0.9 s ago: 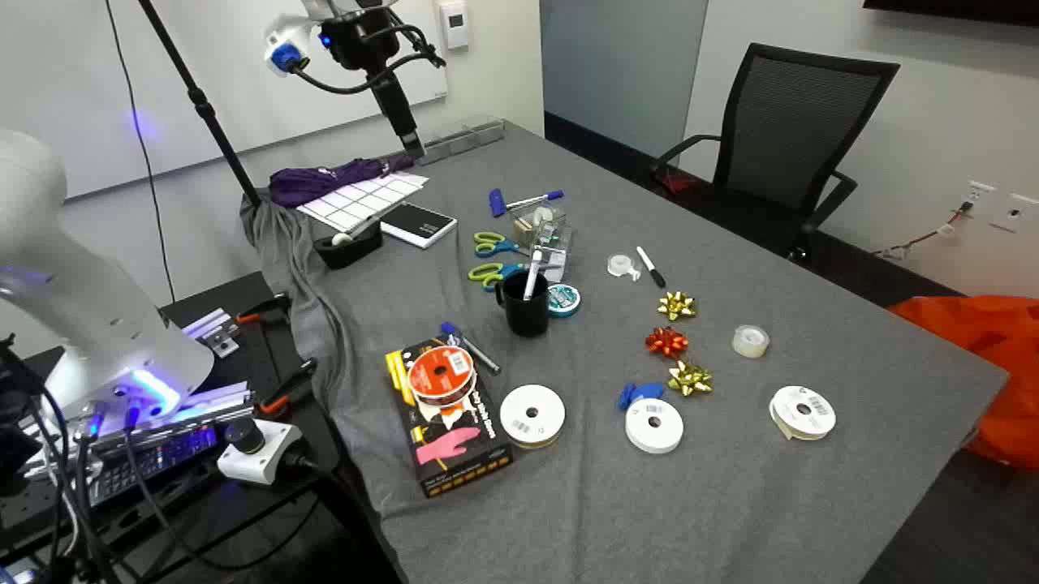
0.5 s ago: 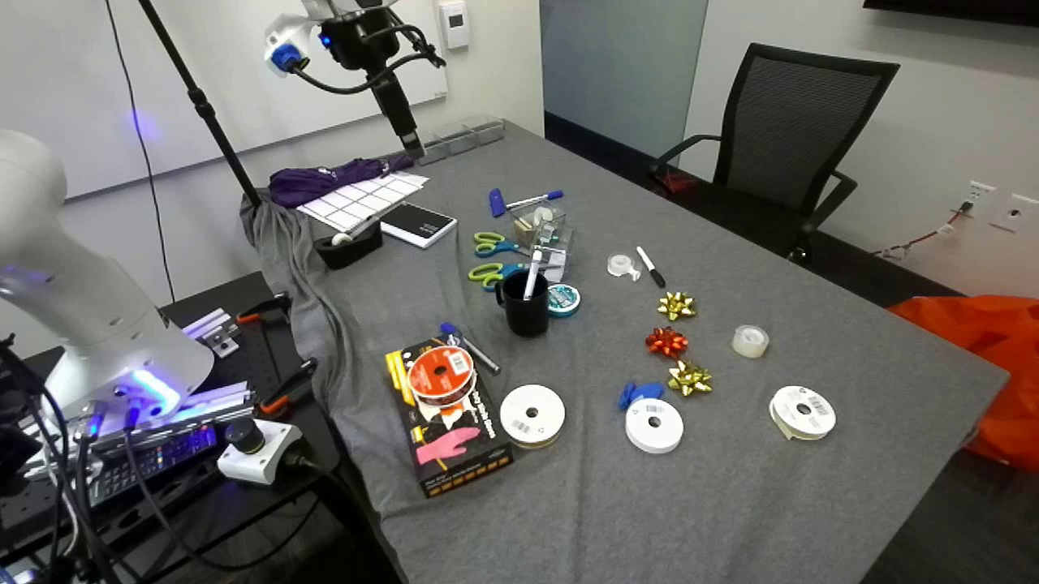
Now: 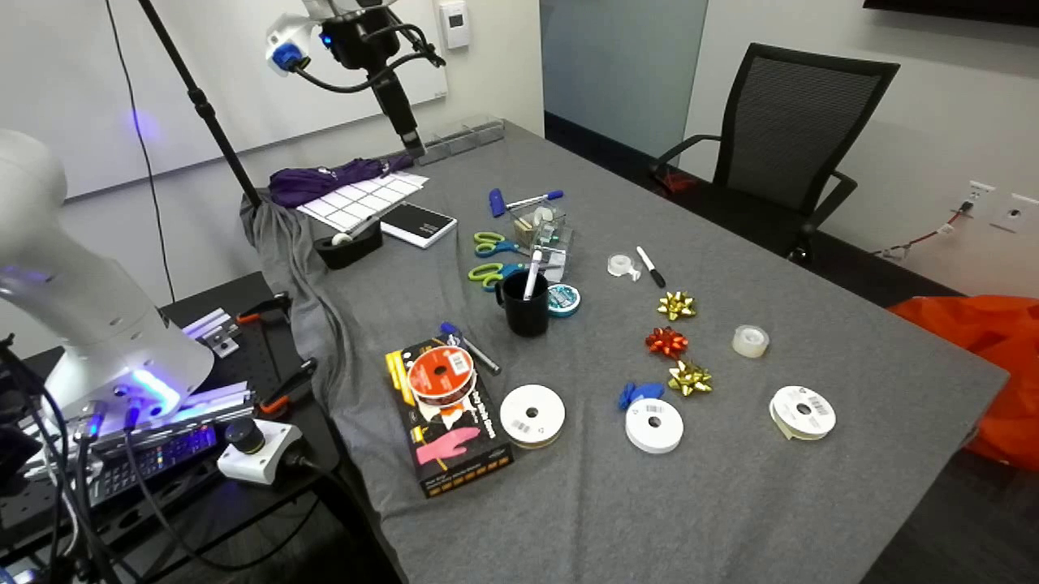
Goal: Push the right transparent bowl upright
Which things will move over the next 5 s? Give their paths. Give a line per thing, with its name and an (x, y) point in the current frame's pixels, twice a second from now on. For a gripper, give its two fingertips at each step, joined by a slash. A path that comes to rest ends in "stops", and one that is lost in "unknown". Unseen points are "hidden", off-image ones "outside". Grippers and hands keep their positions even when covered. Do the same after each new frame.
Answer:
transparent plastic container: (550, 253) (550, 253) (550, 253) (550, 253) (550, 253) (550, 253) (550, 253) (550, 253) (550, 253) (562, 252) (574, 249)
black robot gripper: (414, 149)/(420, 156) (458, 163)/(465, 171) (499, 172)/(508, 181) (523, 181)/(541, 188) (517, 188)/(550, 187) (521, 189)/(558, 184) (524, 212)/(562, 208) (522, 246)/(557, 240) (525, 245)/(559, 238) (551, 238)/(582, 230) (563, 242)/(591, 234)

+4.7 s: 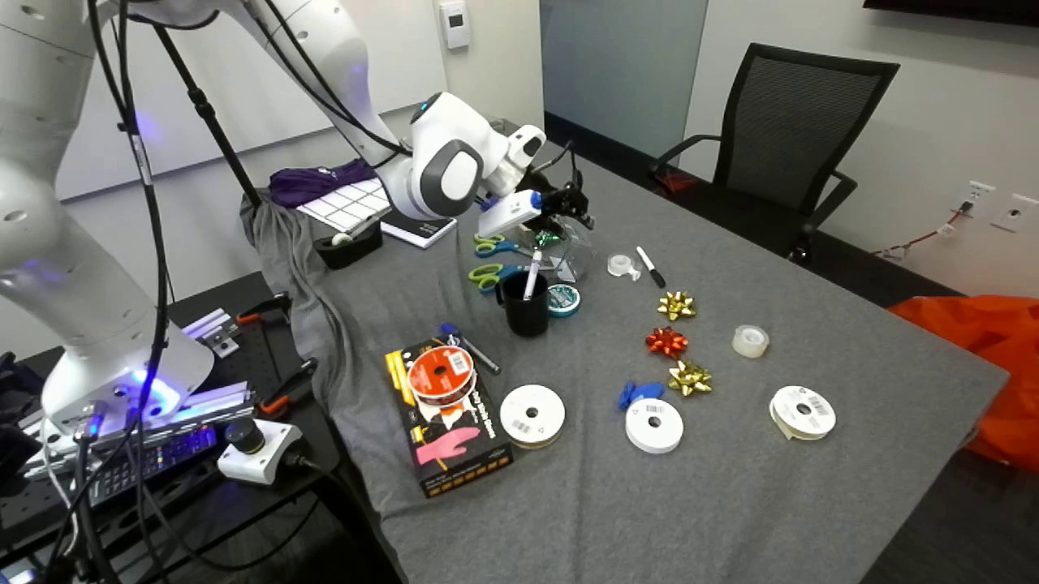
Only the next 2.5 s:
transparent plastic container: (567, 251) (578, 247) (589, 243) stops
black robot gripper: (562, 237)/(591, 227) (563, 245)/(592, 238) (565, 253)/(593, 248) (555, 246)/(585, 238) (544, 238)/(578, 229) (537, 234)/(573, 222)

